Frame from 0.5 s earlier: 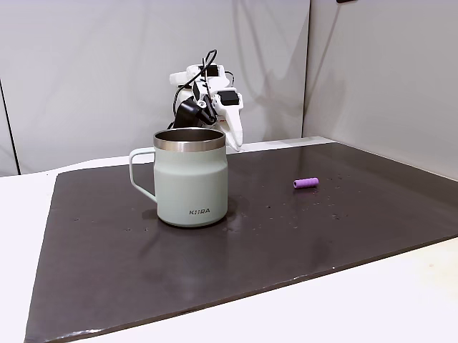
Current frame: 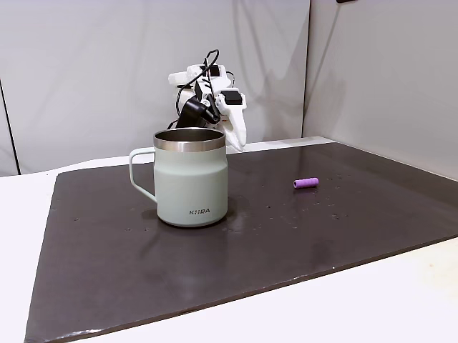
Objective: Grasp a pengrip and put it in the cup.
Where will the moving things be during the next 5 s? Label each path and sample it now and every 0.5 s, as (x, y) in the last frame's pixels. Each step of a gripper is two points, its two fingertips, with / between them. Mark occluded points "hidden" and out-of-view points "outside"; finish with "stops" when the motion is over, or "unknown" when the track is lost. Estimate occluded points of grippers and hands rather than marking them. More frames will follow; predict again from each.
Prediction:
purple pen grip: (306, 183) (306, 183) (306, 183) (306, 183) (306, 183) (306, 183) (306, 183) (306, 184) (292, 151) (266, 120) (228, 104)
white robot gripper: (243, 147)/(241, 151) (268, 130)/(264, 133) (293, 113)/(288, 115) (308, 120)/(301, 120) (321, 144)/(308, 140) (311, 171)/(302, 162) (308, 188)/(301, 176) (302, 190)/(298, 183) (286, 156)/(284, 151) (260, 124)/(258, 120) (222, 107)/(220, 104)

